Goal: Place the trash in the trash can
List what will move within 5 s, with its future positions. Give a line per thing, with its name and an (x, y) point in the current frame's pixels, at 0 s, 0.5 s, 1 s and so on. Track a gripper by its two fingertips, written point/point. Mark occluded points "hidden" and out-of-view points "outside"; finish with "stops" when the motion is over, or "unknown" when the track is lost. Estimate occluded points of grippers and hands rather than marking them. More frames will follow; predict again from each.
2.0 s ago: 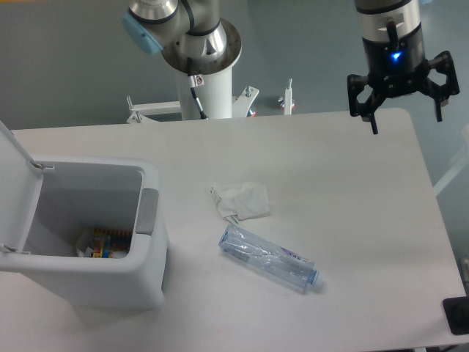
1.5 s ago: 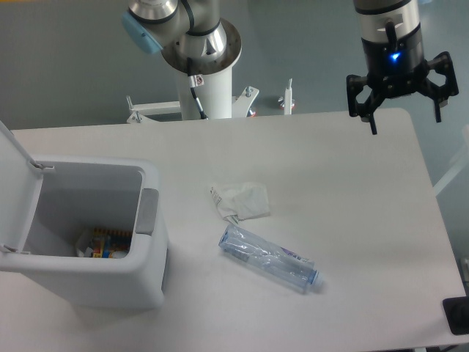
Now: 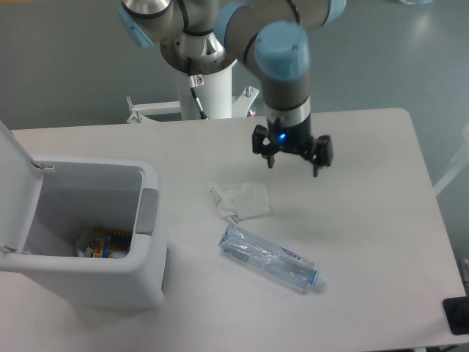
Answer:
white plastic wrapper: (241, 201) (241, 201) (241, 201) (241, 201) (239, 203) (237, 204) (243, 181) (239, 192) (195, 187) (111, 200) (89, 223)
gripper: (313, 173)/(272, 165) (286, 192)/(255, 171) (264, 204)/(239, 180) (263, 206)/(238, 181) (256, 201)/(253, 199) (256, 199)/(256, 199) (269, 164)/(269, 164) (271, 177)/(271, 177) (236, 157)/(236, 157) (122, 180)/(122, 180) (120, 188)/(67, 173)

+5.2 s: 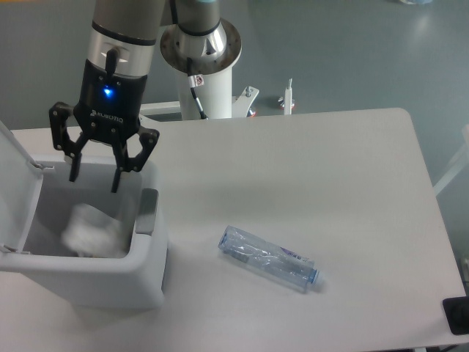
white plastic wrapper: (95, 232) (111, 246) stops
clear plastic bottle: (270, 259) (270, 259) (270, 259) (270, 259) (270, 259) (270, 259) (269, 259) (269, 259) (269, 253) (269, 252) (293, 250)
gripper: (127, 187)/(66, 171) (157, 183)/(95, 174) (304, 184)/(262, 198) (318, 210)/(289, 232) (323, 230)/(300, 257) (313, 249)/(292, 279) (315, 257)/(295, 289) (309, 260)/(293, 285) (305, 258)/(290, 280) (305, 258)/(291, 278) (309, 254)/(296, 274)

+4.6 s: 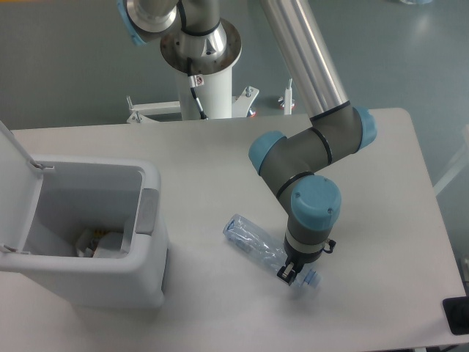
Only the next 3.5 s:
clear plastic bottle: (269, 252) (300, 250) (331, 249) (303, 230) (188, 224) (102, 223) (119, 235) (130, 236)
gripper: (305, 258)/(291, 278) (313, 252)/(299, 272) (378, 246)/(363, 270) (353, 223)/(324, 242) (214, 221)/(169, 232) (118, 229)/(73, 235) (129, 219)/(60, 228) (226, 206)/(162, 221)

